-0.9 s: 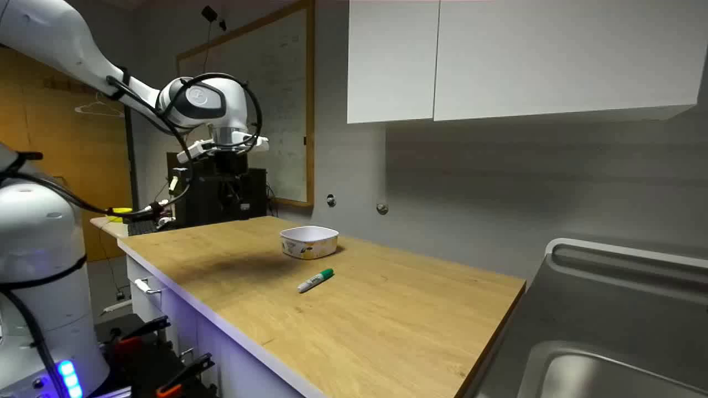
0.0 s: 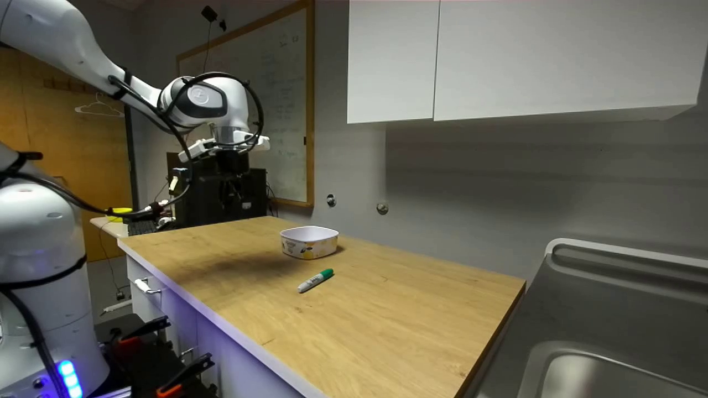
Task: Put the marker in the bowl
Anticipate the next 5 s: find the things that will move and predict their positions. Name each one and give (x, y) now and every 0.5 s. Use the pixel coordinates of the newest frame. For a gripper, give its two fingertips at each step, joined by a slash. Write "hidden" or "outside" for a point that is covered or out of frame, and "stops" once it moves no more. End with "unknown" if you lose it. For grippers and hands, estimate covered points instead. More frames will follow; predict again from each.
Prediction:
green-capped marker: (315, 281) (315, 281) (315, 281) (315, 281) (315, 281) (315, 281) (315, 281) (315, 280) (314, 280) (312, 268) (308, 243)
gripper: (247, 218)/(231, 218) (269, 208)/(252, 210) (294, 220)/(272, 220) (308, 247)/(281, 243) (324, 254)/(295, 250) (333, 267)/(303, 260) (328, 277)/(299, 267) (326, 281)/(298, 271) (323, 283)/(308, 278) (318, 280)/(312, 278) (317, 254)/(311, 252)

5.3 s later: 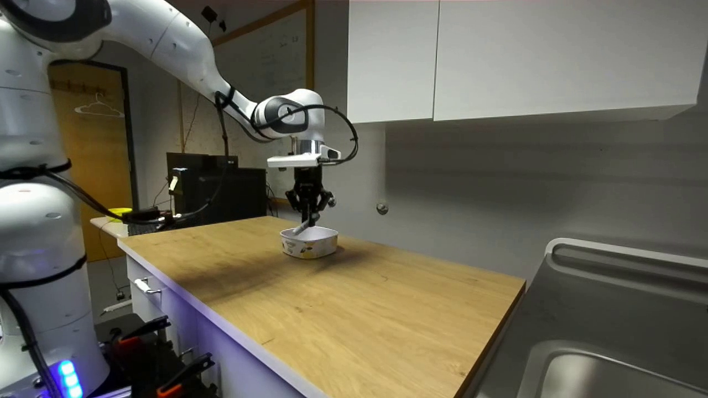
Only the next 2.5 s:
green-capped marker: (305, 226) (291, 203) (290, 198) (299, 207) (306, 217) (306, 229)
gripper: (312, 226)/(306, 225) (297, 202)/(292, 203) (296, 198)/(291, 199) (310, 203)/(305, 204) (311, 219)/(306, 220) (310, 231)/(305, 231)

